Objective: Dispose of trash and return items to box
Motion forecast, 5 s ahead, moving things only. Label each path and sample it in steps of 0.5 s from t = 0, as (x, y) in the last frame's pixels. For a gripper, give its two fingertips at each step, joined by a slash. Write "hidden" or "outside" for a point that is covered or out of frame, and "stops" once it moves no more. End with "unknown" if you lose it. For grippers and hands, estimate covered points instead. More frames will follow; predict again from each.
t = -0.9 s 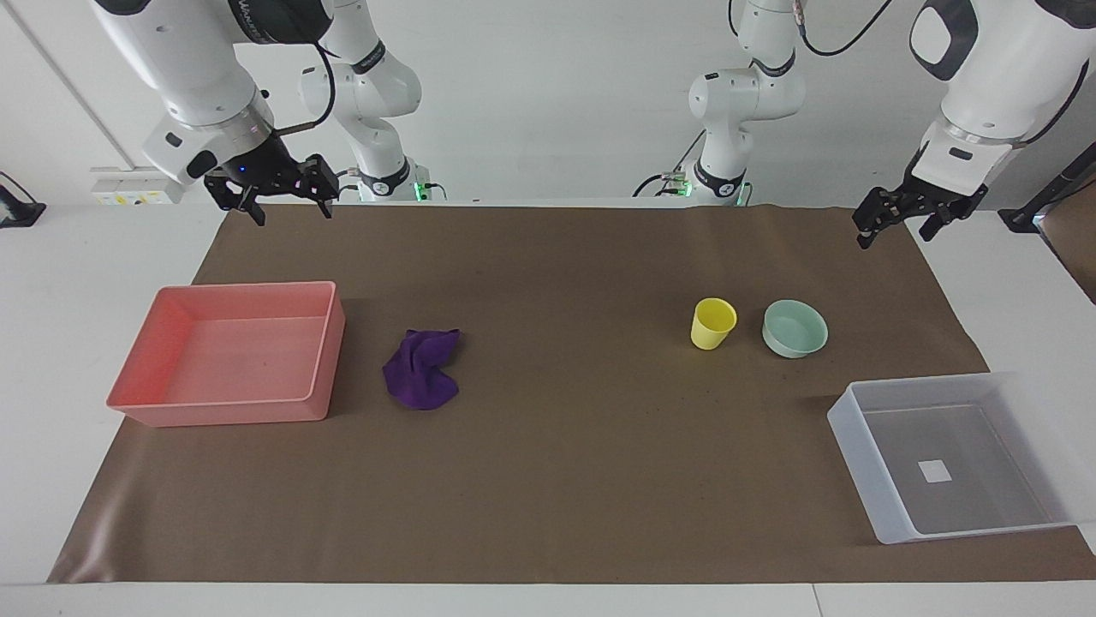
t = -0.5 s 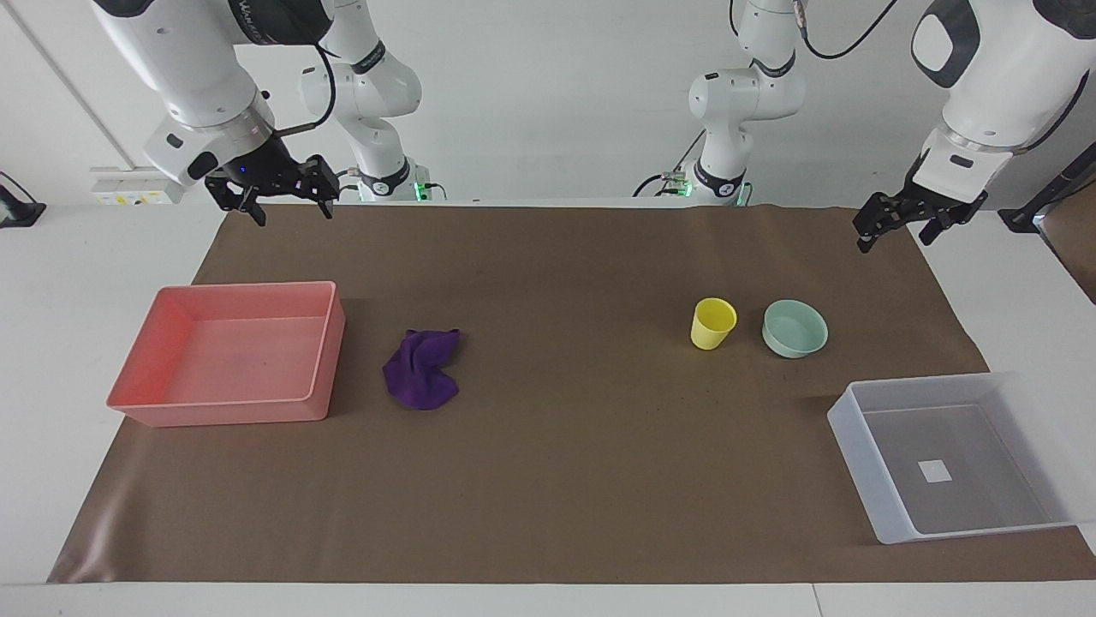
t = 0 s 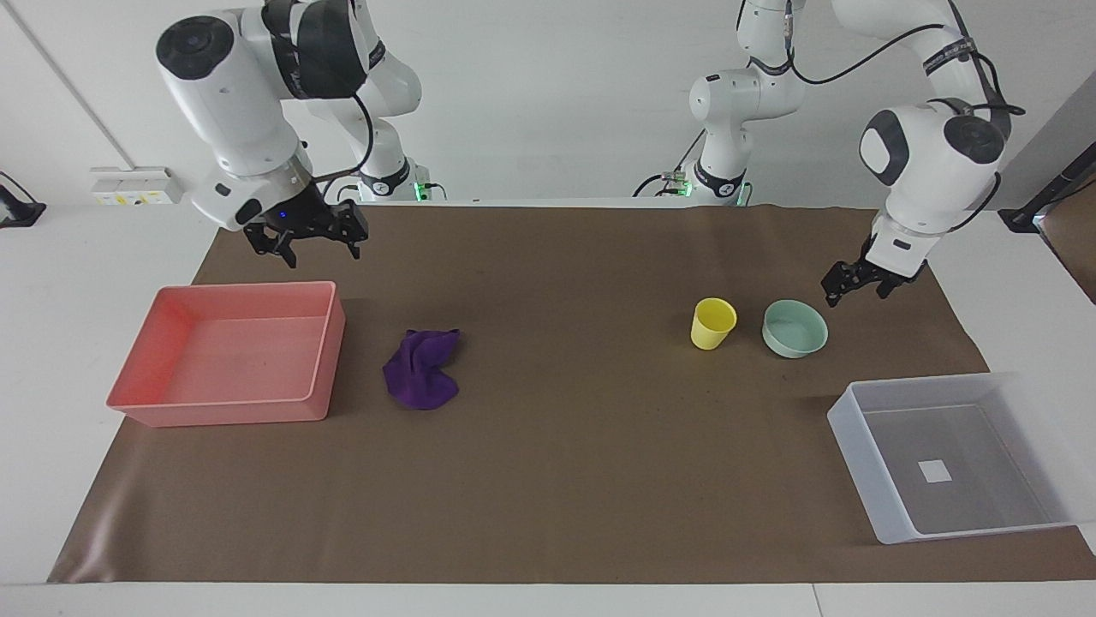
purple cloth: (421, 368) (421, 368) (421, 368) (421, 368) (422, 367) (404, 354) (329, 327) (288, 337) (266, 349) stops
pale green bowl: (795, 329) (795, 329) (796, 324) (858, 316) (929, 389) (938, 453) stops
yellow cup: (712, 324) (712, 324) (712, 324) (712, 324) (712, 324) (712, 324) (712, 324) (712, 324) (713, 324) (714, 325) (776, 334)
robot's left gripper: (838, 301)/(886, 293) (803, 329)/(837, 323) (815, 334)/(818, 334) (880, 293)/(881, 293) (954, 392)/(955, 392) (961, 447)/(963, 445) (966, 442)/(992, 426) (860, 335)/(901, 324) (722, 308)/(761, 298) (718, 323)/(729, 320) (761, 326)/(762, 325)
robot's right gripper: (289, 256)/(348, 249) (363, 329)/(414, 321) (386, 357)/(430, 349) (399, 365)/(435, 358) (414, 364)/(418, 363) (396, 342)/(401, 342) (305, 312)/(310, 312) (251, 315)/(255, 315) (255, 341)/(259, 341) (242, 345)/(267, 343) (242, 336)/(294, 327)

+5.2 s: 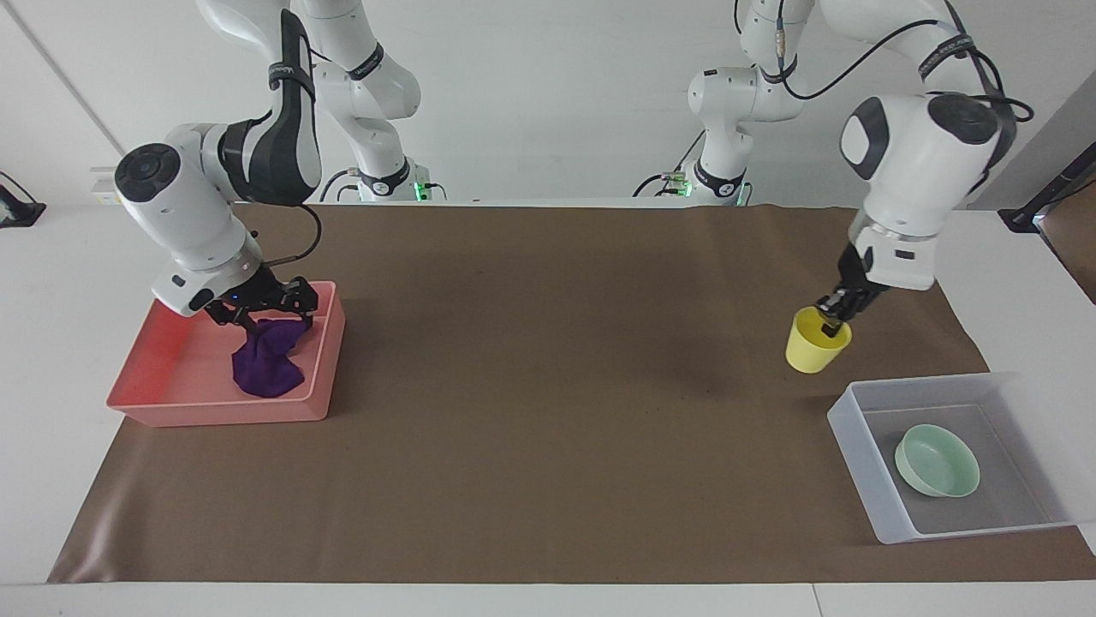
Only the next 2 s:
yellow cup: (815, 339) (961, 428) (930, 442) stops
robot's left gripper: (828, 334)/(829, 333) (977, 419)/(978, 418) (940, 435)/(941, 435) (938, 439)/(966, 424) (901, 331)/(944, 319)
robot's right gripper: (255, 329)/(307, 321) (263, 280)/(320, 274) (246, 238)/(306, 232) (251, 230)/(311, 225) (257, 230)/(317, 224)

